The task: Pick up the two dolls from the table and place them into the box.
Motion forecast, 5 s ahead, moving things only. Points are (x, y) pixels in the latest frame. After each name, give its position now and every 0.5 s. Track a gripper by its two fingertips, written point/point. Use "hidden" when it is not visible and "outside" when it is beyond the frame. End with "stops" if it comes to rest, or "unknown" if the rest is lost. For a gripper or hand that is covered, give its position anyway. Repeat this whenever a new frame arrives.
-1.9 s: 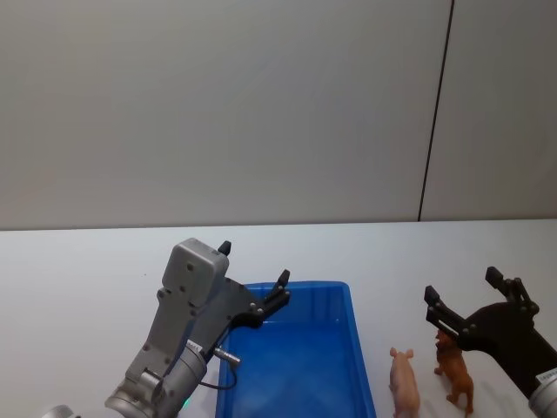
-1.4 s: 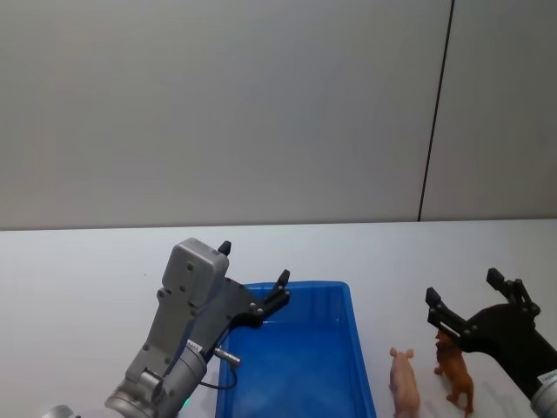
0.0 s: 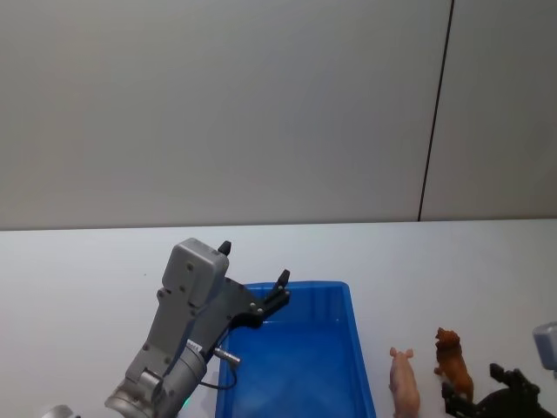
brown toy lion: (454, 368) (445, 342) (436, 316) (414, 302) (346, 334) (277, 366) stops
pink toy pig: (404, 385) (404, 385) (404, 385) (404, 385) (404, 385) (404, 385) (404, 385) (404, 385) (404, 385) (402, 379) (402, 367)
robot's right gripper: (444, 389)/(490, 369) (441, 387)/(467, 377) (446, 358)/(461, 352) (417, 307)/(432, 300) (348, 303)/(361, 293) (291, 323)/(323, 298) (328, 325)/(373, 295) (374, 349)/(421, 322) (383, 388)/(430, 363) (383, 400)/(418, 382) (395, 383)/(413, 375)

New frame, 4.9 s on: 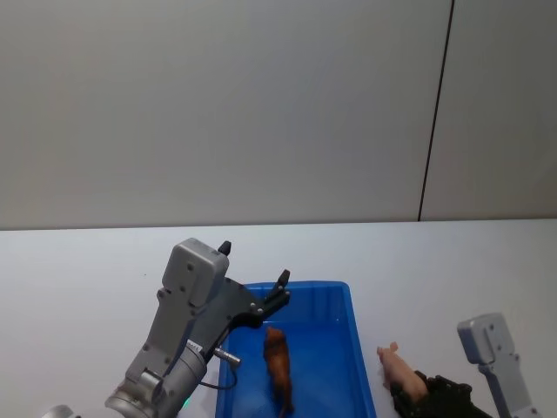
brown toy lion: (278, 367) (278, 367) (278, 367) (268, 373) (253, 382) stops
pink toy pig: (401, 374) (403, 340) (358, 326) (314, 362) (309, 381) stops
robot's left gripper: (226, 245)/(282, 273) (226, 245)/(282, 273) (226, 245)/(282, 273) (226, 245)/(282, 273) (226, 245)/(282, 273) (226, 245)/(282, 273) (205, 255)/(261, 282) (151, 304)/(211, 325) (120, 361)/(180, 378) (120, 390)/(178, 407) (136, 393)/(181, 408)
robot's right gripper: (393, 387)/(412, 378) (395, 353)/(414, 344) (355, 310)/(373, 299) (298, 311)/(333, 289) (315, 304)/(360, 274) (362, 310)/(408, 278) (379, 314)/(425, 282) (385, 315)/(430, 283) stops

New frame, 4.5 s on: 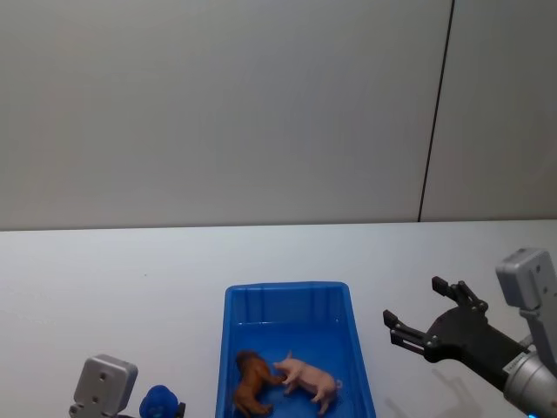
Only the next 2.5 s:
blue toy figure: (159, 406) (159, 398) (159, 391) (187, 381) (235, 370) (283, 359)
robot's left gripper: (120, 390)/(178, 407) (136, 393)/(181, 408) (146, 389)/(173, 399) (167, 341)/(187, 350) (230, 292)/(252, 306) (274, 264)/(319, 296)

